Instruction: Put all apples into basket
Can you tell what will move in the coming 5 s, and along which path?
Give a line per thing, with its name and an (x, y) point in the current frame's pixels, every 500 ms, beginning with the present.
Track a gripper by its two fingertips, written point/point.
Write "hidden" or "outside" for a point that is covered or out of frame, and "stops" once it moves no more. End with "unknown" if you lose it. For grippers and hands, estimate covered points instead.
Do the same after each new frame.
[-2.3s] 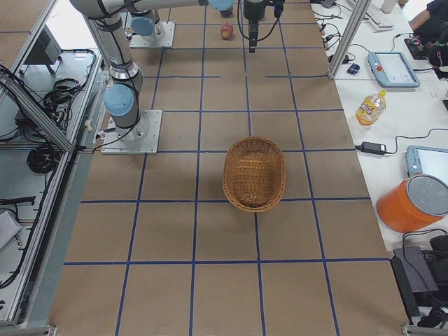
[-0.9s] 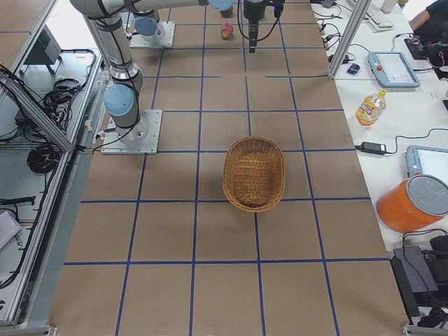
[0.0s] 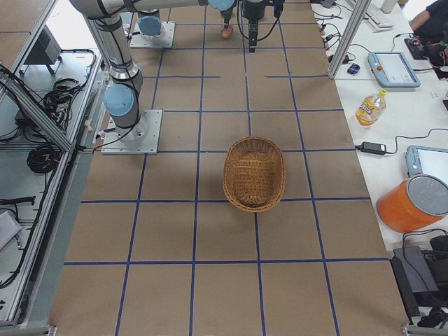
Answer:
red-yellow apple: (227, 31) (232, 35) (237, 40) (242, 45) (247, 54) (252, 63) (256, 71) (256, 71) (256, 71) (257, 71) (260, 71)
robot's left gripper: (229, 21)/(226, 28) (227, 26)/(224, 34) (231, 27)/(231, 32) (243, 42)/(245, 46) (249, 60)/(252, 64) (251, 62)/(255, 68) (252, 32)/(255, 38) outside/(238, 9) outside/(227, 3) (226, 3)/(227, 10) (226, 7)/(226, 14)
robot's right gripper: (252, 37)/(252, 52) (252, 38)/(252, 52) (252, 38)/(252, 52) (252, 38)/(252, 52) (252, 39)/(251, 53) (252, 39)/(251, 53) (254, 42)/(254, 56) (256, 48)/(257, 60) (251, 59)/(252, 70) (253, 62)/(254, 74) (255, 65)/(257, 76)

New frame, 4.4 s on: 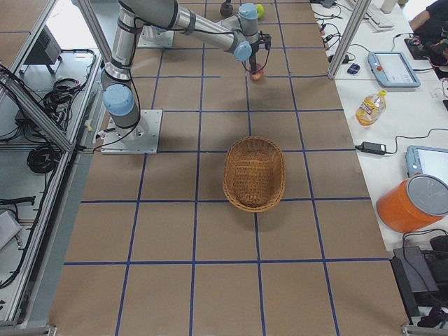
red-yellow apple: (256, 71) (260, 71) (263, 71) (266, 72) (273, 100) (270, 129) (266, 158) (262, 187) (263, 190) (264, 192) (265, 194)
dark red apple: (226, 10) (229, 10) (232, 10) (234, 10) hidden hidden hidden (255, 72) stops
robot's left gripper: (226, 2)/(227, 9) (226, 7)/(226, 14) (227, 6)/(227, 12) (234, 14)/(235, 20) (241, 42)/(244, 49) (251, 59)/(255, 65) (252, 63)/(258, 71) (263, 27)/(268, 33) outside/(256, 3) outside/(253, 0) (256, 2)/(254, 6)
robot's right gripper: (253, 62)/(254, 74) (255, 65)/(257, 76) (258, 64)/(259, 73) (268, 66)/(268, 75) (275, 92)/(275, 103) (270, 142)/(273, 154) (264, 177)/(268, 191) (262, 180)/(267, 195) (262, 168)/(269, 188) (267, 119)/(272, 137) (264, 76)/(264, 91)

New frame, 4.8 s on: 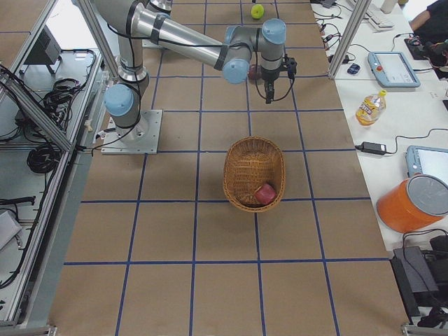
dark red apple: (255, 72) (255, 72) (255, 72) (255, 72) (255, 72) (260, 81) (266, 91) (267, 107) (257, 138) (246, 170) (242, 184)
green apple: (258, 11) hidden hidden (259, 9) (264, 10) hidden hidden hidden hidden (253, 66) (253, 66)
robot's left gripper: outside/(254, 4) (256, 6)/(254, 10) (257, 9)/(255, 13) (257, 8)/(257, 12) (261, 11)/(263, 13) (259, 32)/(264, 36) (253, 45)/(258, 50) (250, 55)/(254, 61) (251, 60)/(254, 66) (259, 36)/(263, 43) outside/(252, 6)
robot's right gripper: (267, 86)/(268, 102) (258, 62)/(256, 75) (258, 59)/(256, 72) (256, 65)/(254, 78) (255, 67)/(253, 80) (257, 65)/(255, 77) (264, 73)/(264, 86) (269, 104)/(270, 118) (265, 150)/(269, 166) (259, 163)/(266, 181) (258, 141)/(263, 159)

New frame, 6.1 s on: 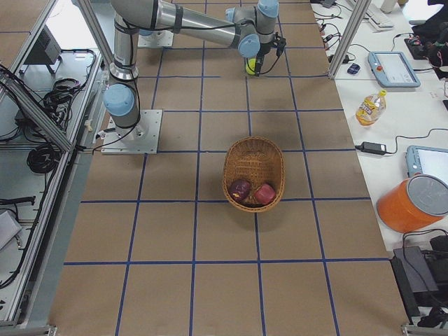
green apple: (253, 66) (253, 66) (253, 66) (253, 66) (254, 67) (260, 76) (259, 113) (258, 149) (256, 158) (254, 167) (256, 173)
robot's right gripper: (260, 63)/(257, 76) (260, 50)/(256, 62) (256, 54)/(253, 66) (255, 59)/(253, 70) (255, 62)/(254, 70) (263, 68)/(262, 77) (262, 97)/(263, 109) (258, 143)/(263, 157) (259, 158)/(265, 175) (254, 134)/(260, 153) (241, 81)/(242, 100)

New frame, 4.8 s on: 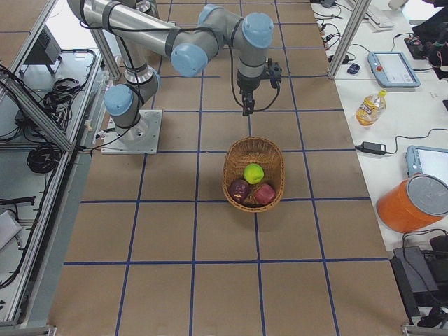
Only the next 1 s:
green apple: (253, 173) (262, 173) (262, 173)
robot's right gripper: (243, 96)/(246, 116) (239, 59)/(237, 74) (242, 45)/(240, 59)

